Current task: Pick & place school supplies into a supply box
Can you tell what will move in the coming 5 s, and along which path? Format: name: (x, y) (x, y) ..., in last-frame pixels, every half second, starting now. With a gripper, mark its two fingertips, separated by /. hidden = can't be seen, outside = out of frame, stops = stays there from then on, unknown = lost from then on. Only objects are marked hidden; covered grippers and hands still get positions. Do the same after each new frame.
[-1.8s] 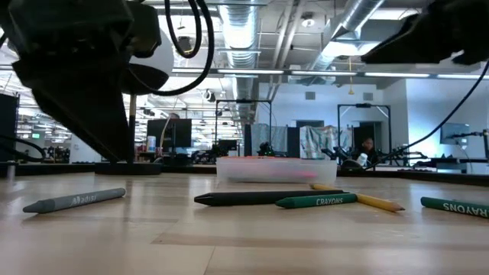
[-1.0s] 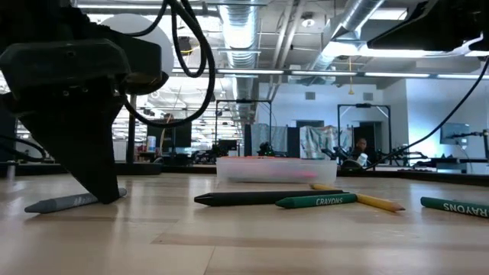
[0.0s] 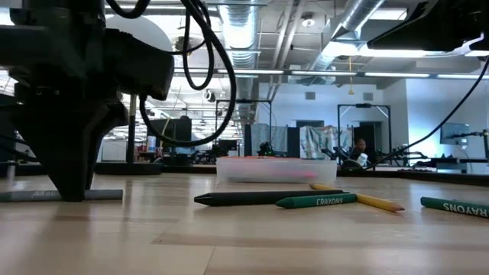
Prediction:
gray crayon: (56, 196) (65, 194) (94, 187) (182, 158) (226, 147) (253, 153) hidden hidden hidden hidden hidden
robot's left gripper: (43, 225)/(37, 228) (75, 218)/(72, 219) (116, 200)/(115, 200) (202, 144)/(202, 144) (260, 134)/(260, 134) (258, 144)/(259, 146) (248, 134)/(248, 139) (215, 132)/(210, 141) (199, 99)/(197, 111) (180, 121)/(177, 134) (171, 130)/(169, 143)
robot's right gripper: (373, 47)/(369, 46) (374, 53)/(370, 52) (376, 58)/(371, 57) (376, 58)/(371, 57) (377, 62)/(372, 60) (378, 67)/(373, 65) (391, 71)/(383, 74) (412, 107)/(401, 112) (472, 147)/(458, 154) outside outside

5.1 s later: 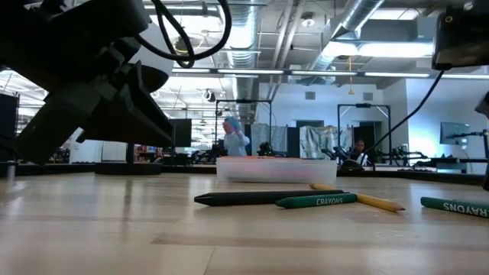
gray crayon: hidden hidden hidden hidden hidden (482, 202) (484, 203) (465, 192) (361, 144) (285, 132) (270, 134)
robot's left gripper: (171, 130)/(169, 143) (167, 127)/(165, 141) (167, 127)/(165, 141) (167, 128)/(165, 141) (163, 136)/(161, 149) (163, 135)/(161, 149) (162, 137)/(160, 150) (163, 136)/(161, 149) (172, 134)/(172, 147) stops
robot's right gripper: outside outside outside outside outside outside outside outside (345, 135)/(345, 135) (278, 132)/(278, 132) (269, 135)/(270, 133)

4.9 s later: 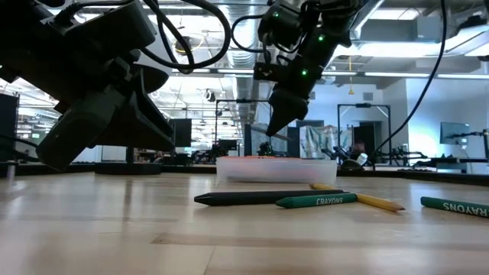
black pen: (270, 198) (270, 198) (270, 198) (270, 198) (270, 198) (272, 195) (281, 193) (269, 189) (250, 189) (224, 188) (228, 177)
robot's left gripper: (172, 134)/(172, 147) (176, 135)/(176, 147) (243, 122)/(239, 129) (271, 129)/(270, 132) (281, 145)/(281, 149) (279, 194)/(278, 203) (268, 201)/(270, 206) (246, 221)/(246, 222) (226, 214)/(225, 215) (200, 208)/(199, 209) (214, 182)/(213, 183)
robot's right gripper: (269, 134)/(269, 133) (275, 132)/(277, 128) (307, 90)/(305, 89) (378, 72)/(371, 73) (440, 52)/(426, 55) (458, 50)/(444, 52) (456, 51)/(442, 52) (456, 52)/(442, 54) (459, 54)/(444, 55) (456, 68)/(442, 69) (456, 68)/(442, 69)

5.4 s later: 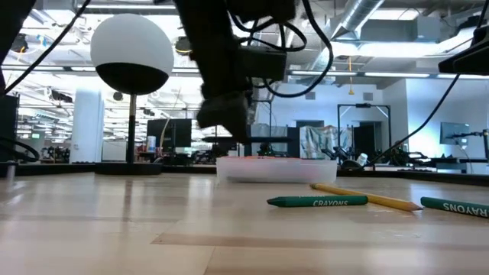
black pen: (248, 140) (260, 150) hidden hidden hidden hidden hidden hidden hidden hidden hidden
yellow pencil: (367, 197) (367, 197) (367, 197) (367, 197) (367, 197) (367, 197) (367, 197) (367, 197) (382, 197) (398, 197) (403, 197)
robot's left gripper: (244, 141)/(244, 142) (268, 142)/(268, 143) (263, 138)/(265, 144) (249, 94)/(249, 100) (191, 85)/(192, 96) (145, 90)/(146, 101) (140, 90)/(142, 101) (139, 93)/(140, 103) (136, 99)/(138, 109) stops
robot's right gripper: (456, 67)/(442, 68) (456, 67)/(442, 68) (456, 68)/(442, 70) (412, 101)/(404, 101) (336, 102)/(328, 102) (304, 160)/(298, 157) (305, 172)/(301, 170) (315, 192)/(310, 190) (356, 189)/(351, 187) (377, 191)/(372, 189) (388, 169)/(381, 167)

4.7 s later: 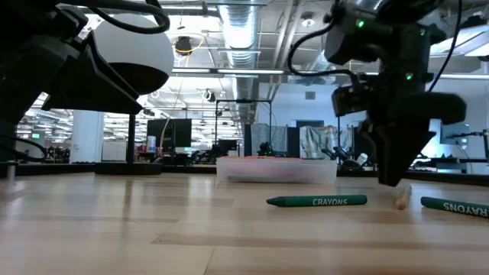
yellow pencil: (404, 197) (402, 197) (400, 197) (398, 197) (395, 195) (392, 192) (392, 192) (393, 192) (386, 186) (358, 170) (312, 153)
green crayon: (317, 201) (317, 201) (317, 201) (317, 201) (263, 197) (213, 194) (179, 191) (154, 189) (157, 189) (162, 190) (163, 190)
robot's left gripper: (136, 99)/(138, 109) (137, 99)/(139, 109) (139, 99)/(141, 110) (140, 100)/(143, 111) (140, 101)/(143, 112) (136, 113)/(138, 123) (140, 171)/(141, 182) (145, 190)/(145, 200) stops
robot's right gripper: (390, 185)/(384, 183) (385, 163)/(374, 159) (412, 192)/(395, 185) (407, 198)/(394, 193) (411, 204)/(410, 204) (412, 205)/(408, 204) (409, 205)/(406, 204) (407, 205)/(407, 204) (404, 201)/(404, 201) (359, 156)/(359, 156) (292, 140)/(292, 140)

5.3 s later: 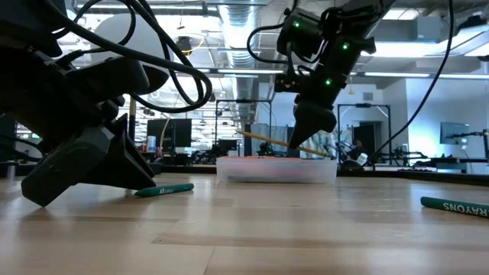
robot's left gripper: (143, 189)/(143, 200) (145, 188)/(144, 199) (144, 173)/(144, 183) (184, 143)/(185, 148) (198, 179)/(203, 178) (182, 164)/(186, 166) (174, 168)/(178, 169) (180, 182)/(183, 185) (164, 201)/(161, 207) (138, 209)/(130, 212) (143, 208)/(142, 208)
robot's right gripper: (292, 147)/(292, 146) (285, 145)/(285, 143) (287, 137)/(288, 131) (322, 76)/(322, 74) (378, 58)/(378, 58) (388, 46)/(387, 46) stops

